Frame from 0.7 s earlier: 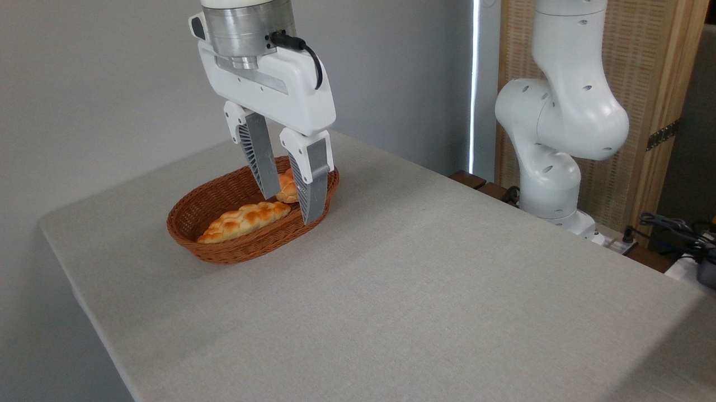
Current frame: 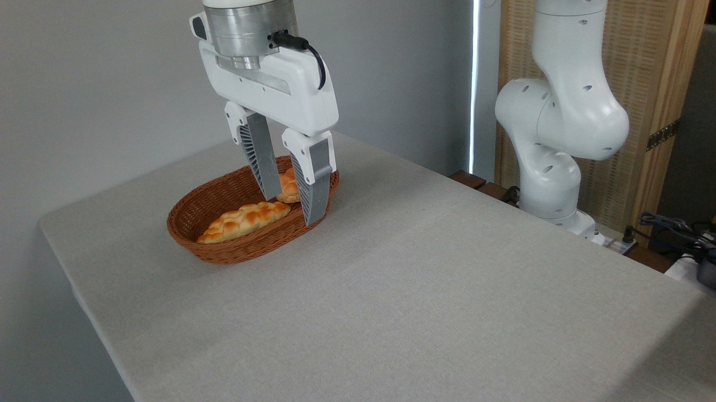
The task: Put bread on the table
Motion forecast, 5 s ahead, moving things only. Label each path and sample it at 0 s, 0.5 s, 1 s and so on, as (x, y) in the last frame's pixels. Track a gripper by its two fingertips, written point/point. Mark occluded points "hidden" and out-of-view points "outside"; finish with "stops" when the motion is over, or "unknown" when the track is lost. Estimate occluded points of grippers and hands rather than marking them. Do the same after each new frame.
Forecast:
robot gripper: (313, 222)/(273, 198) (306, 204)/(272, 179) (298, 185)/(271, 160) (270, 179)/(256, 152) (259, 190)/(251, 164) (261, 202)/(248, 177) (265, 215)/(247, 189) (264, 223)/(247, 197) (261, 228)/(245, 202) (257, 233)/(242, 208) (253, 233)/(243, 216)

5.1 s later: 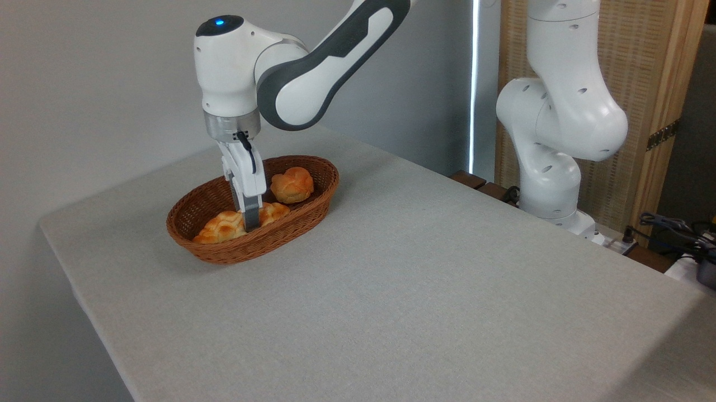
long braided bread loaf: (241, 224) (236, 210) (251, 234) (266, 257) (278, 277) (287, 294) stops
robot gripper: (253, 232)/(244, 218) (248, 213)/(241, 201) (265, 236)/(255, 222) (281, 258)/(270, 244) (289, 271)/(274, 252) (292, 276)/(272, 252) (289, 254)/(263, 233) (300, 232)/(255, 207) (303, 214)/(256, 188) (302, 213)/(258, 189) (300, 216)/(260, 194)

